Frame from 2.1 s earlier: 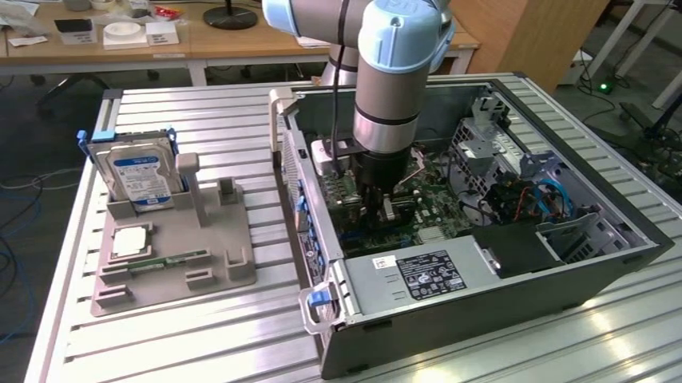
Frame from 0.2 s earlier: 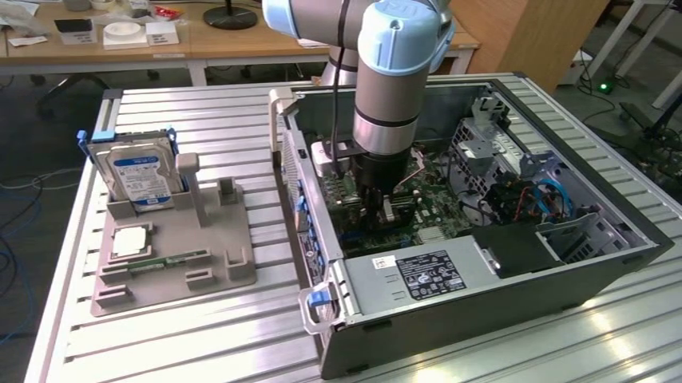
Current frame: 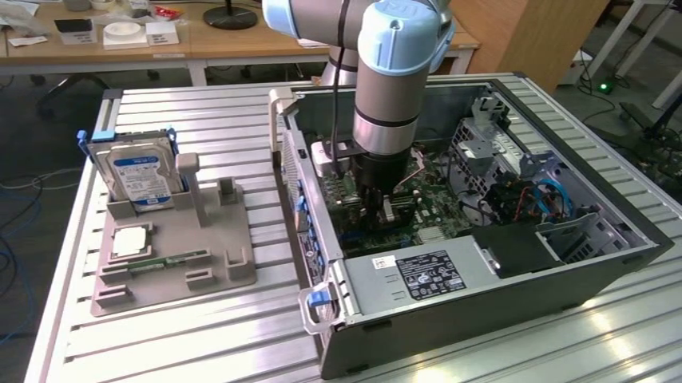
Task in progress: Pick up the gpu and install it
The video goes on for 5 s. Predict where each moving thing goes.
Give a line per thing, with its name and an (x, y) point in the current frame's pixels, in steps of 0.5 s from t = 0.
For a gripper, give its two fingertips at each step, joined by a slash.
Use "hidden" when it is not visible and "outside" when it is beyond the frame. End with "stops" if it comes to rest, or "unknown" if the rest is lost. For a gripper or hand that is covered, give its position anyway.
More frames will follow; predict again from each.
gripper: (366, 225)/(369, 234) (366, 225)/(369, 234) (366, 224)/(370, 235) (365, 223)/(370, 236) (365, 222)/(370, 235) (366, 221)/(371, 234) (367, 217)/(372, 230) (369, 211)/(374, 225) (371, 205)/(376, 218) (373, 197)/(379, 210) (375, 193)/(381, 206)

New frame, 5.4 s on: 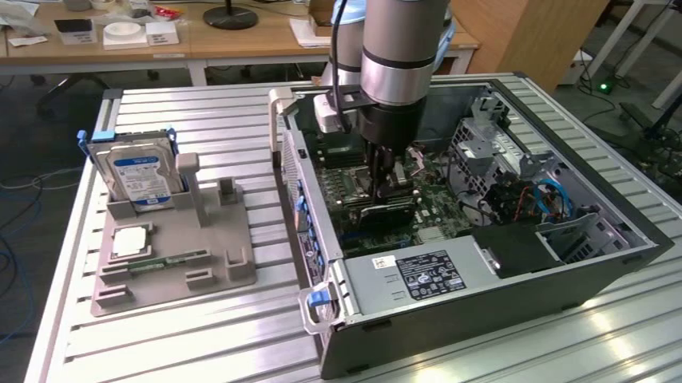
gripper: (376, 196)/(379, 204) (377, 199)/(378, 200) (377, 200)/(378, 200) (377, 200)/(378, 200) (377, 200)/(378, 200) (374, 200)/(375, 200) (370, 201)/(370, 201) (364, 203)/(364, 203) (354, 204)/(354, 205) (346, 203)/(346, 203) (341, 201)/(341, 202)

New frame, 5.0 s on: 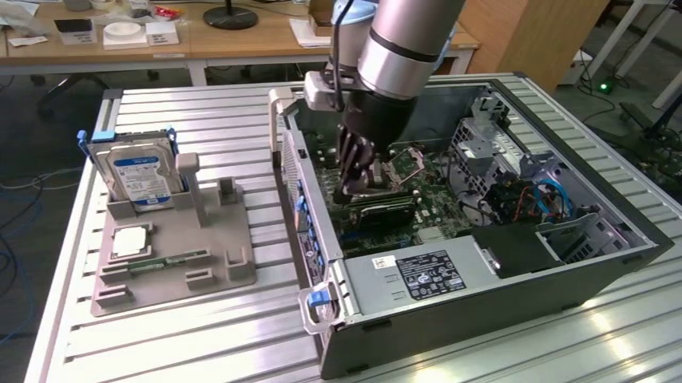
gripper: (341, 201)/(341, 202) (336, 200)/(336, 200) (331, 198)/(331, 198) (332, 196)/(332, 196) (331, 197)/(331, 197) (330, 198)/(331, 198) (328, 200)/(328, 200) (326, 201)/(326, 201) (325, 202)/(325, 202) (325, 204)/(325, 204) (331, 202)/(332, 202)

